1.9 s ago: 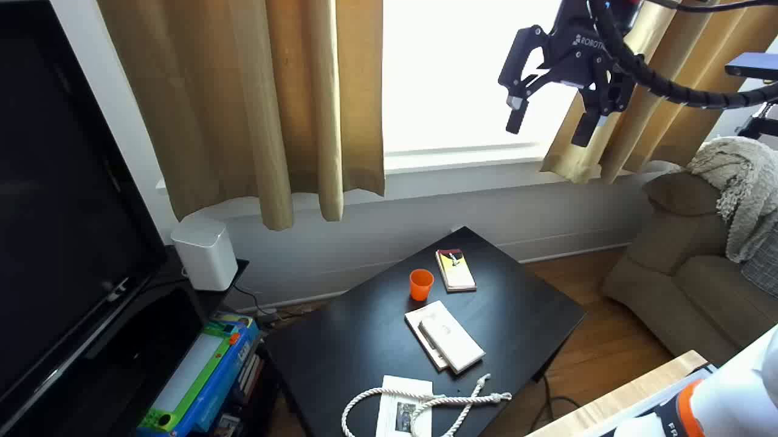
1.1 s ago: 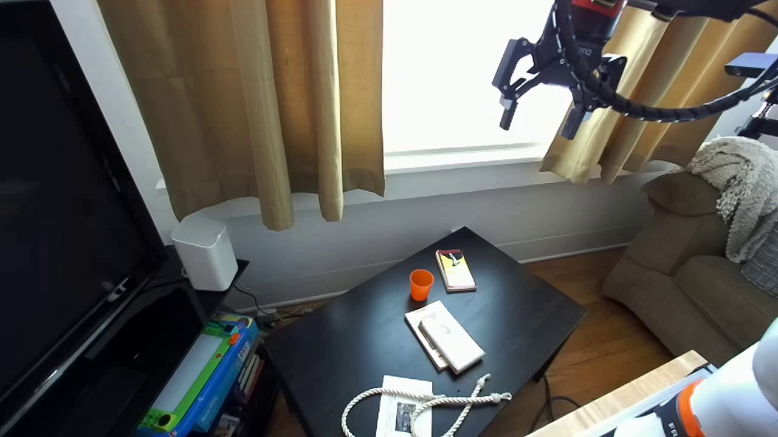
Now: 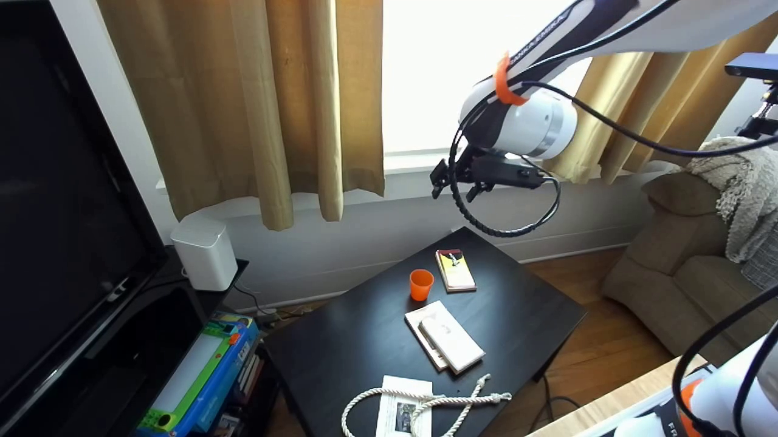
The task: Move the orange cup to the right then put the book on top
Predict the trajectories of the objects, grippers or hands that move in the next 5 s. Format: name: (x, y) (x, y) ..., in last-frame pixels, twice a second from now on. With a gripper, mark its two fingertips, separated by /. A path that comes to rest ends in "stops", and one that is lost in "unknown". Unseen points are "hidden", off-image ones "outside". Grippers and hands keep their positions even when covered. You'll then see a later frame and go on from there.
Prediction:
gripper: (467, 199)/(436, 197) (449, 209)/(419, 205) (445, 222)/(416, 219) (450, 257)/(423, 258) (445, 271)/(420, 274) (441, 270)/(417, 271) (448, 269)/(424, 273) (450, 269)/(426, 277) (448, 275)/(424, 281) (446, 274)/(422, 279) (441, 280)/(424, 283)

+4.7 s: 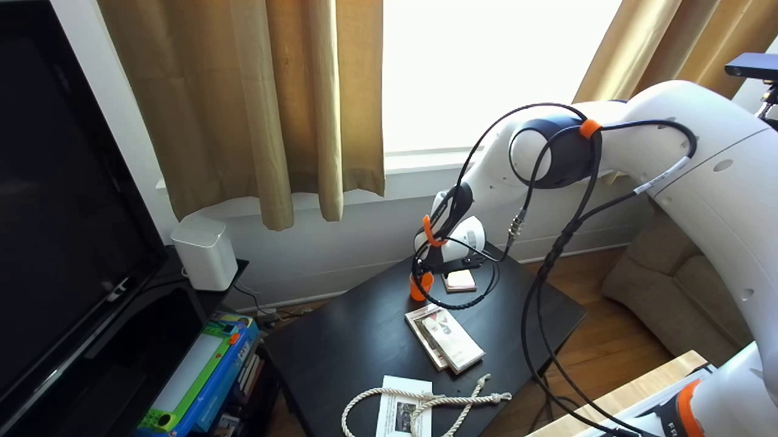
orange cup: (421, 285) (422, 285) (430, 288) (441, 291) (455, 293) (461, 299) (466, 302) (462, 306) (457, 311) (448, 305) (458, 299)
cream paperback book: (451, 340) (451, 340) (452, 343) (453, 347) (453, 349) (453, 354) (451, 357) stops
white book with colourful cover picture: (440, 335) (440, 335) (441, 337) (443, 340) (445, 342) (445, 346) (444, 348) (442, 349) (439, 351) stops
gripper: (445, 277)/(421, 281) (439, 282)/(428, 284) (434, 282)/(433, 282) (447, 287)/(446, 287) (469, 290)/(468, 290) (473, 295)/(472, 295) (475, 298)/(474, 298) (485, 297)/(483, 297) (470, 305)/(468, 306) (458, 301)/(457, 301) (469, 294)/(466, 294)

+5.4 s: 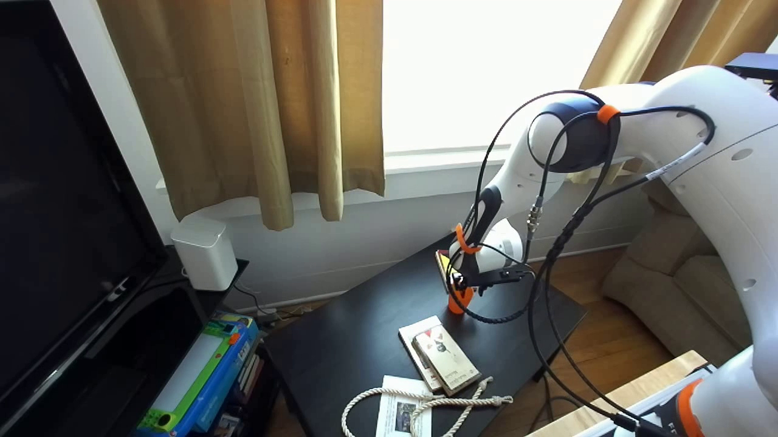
gripper: (479, 294)/(463, 296) (489, 280)/(463, 283) (472, 287)/(446, 288) (481, 315)/(457, 318) (476, 330)/(455, 334) (474, 330)/(453, 334) (470, 340)/(450, 345) (465, 344)/(445, 351) (469, 349)/(450, 357) (473, 350)/(452, 358) (476, 347)/(455, 357)

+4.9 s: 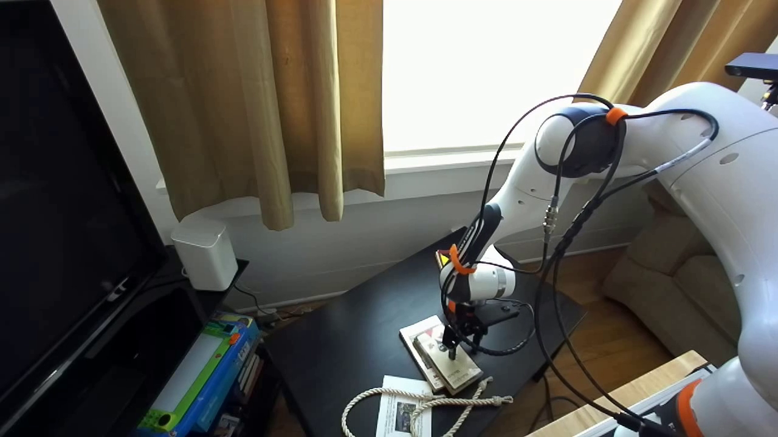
cream paperback book: (447, 358) (453, 356) (457, 354) (457, 354) (462, 353) (461, 352) (461, 352) (461, 352) (462, 352) (461, 348) (457, 339)
gripper: (475, 348)/(454, 358) (481, 345)/(460, 355) (485, 343)/(464, 353) (492, 343)/(470, 352) (497, 341)/(476, 351) (493, 340)/(472, 348) (486, 345)/(467, 350) (490, 356)/(474, 360) (489, 363)/(481, 365) (490, 363)/(486, 364) (485, 348)/(482, 349)

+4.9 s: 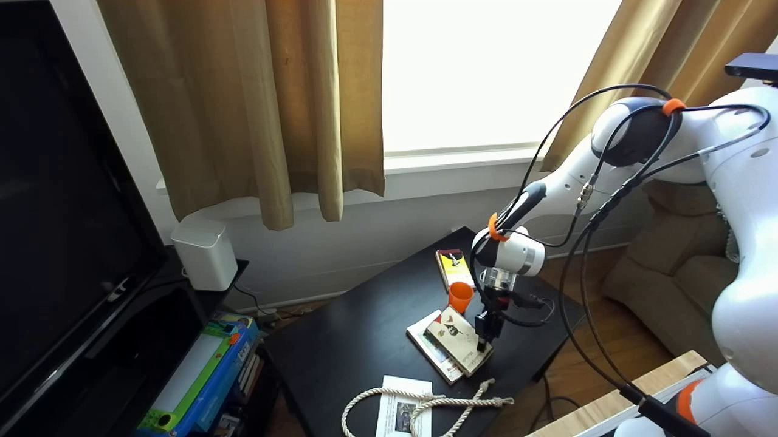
cream paperback book: (458, 341) (450, 326) (443, 312) (447, 298) (456, 291) (459, 289) (466, 285) stops
gripper: (486, 351)/(483, 351) (477, 335)/(474, 336) (465, 322)/(462, 324) (469, 309)/(466, 310) (479, 306)/(476, 306) (481, 304)/(478, 305) (489, 303)/(487, 304) (487, 297)/(487, 297) (483, 295)/(483, 294) stops

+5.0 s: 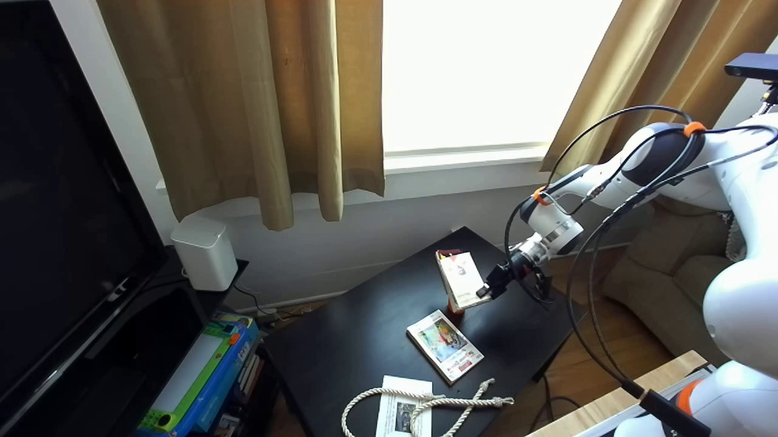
gripper: (481, 300)/(481, 298) (479, 304)/(478, 300) (480, 304)/(479, 300) (479, 305)/(478, 301) (479, 305)/(478, 302) (480, 307)/(478, 303) (485, 311)/(481, 300) (489, 312)/(484, 296) (499, 303)/(491, 287) (511, 290)/(496, 276) (518, 276)/(496, 265)

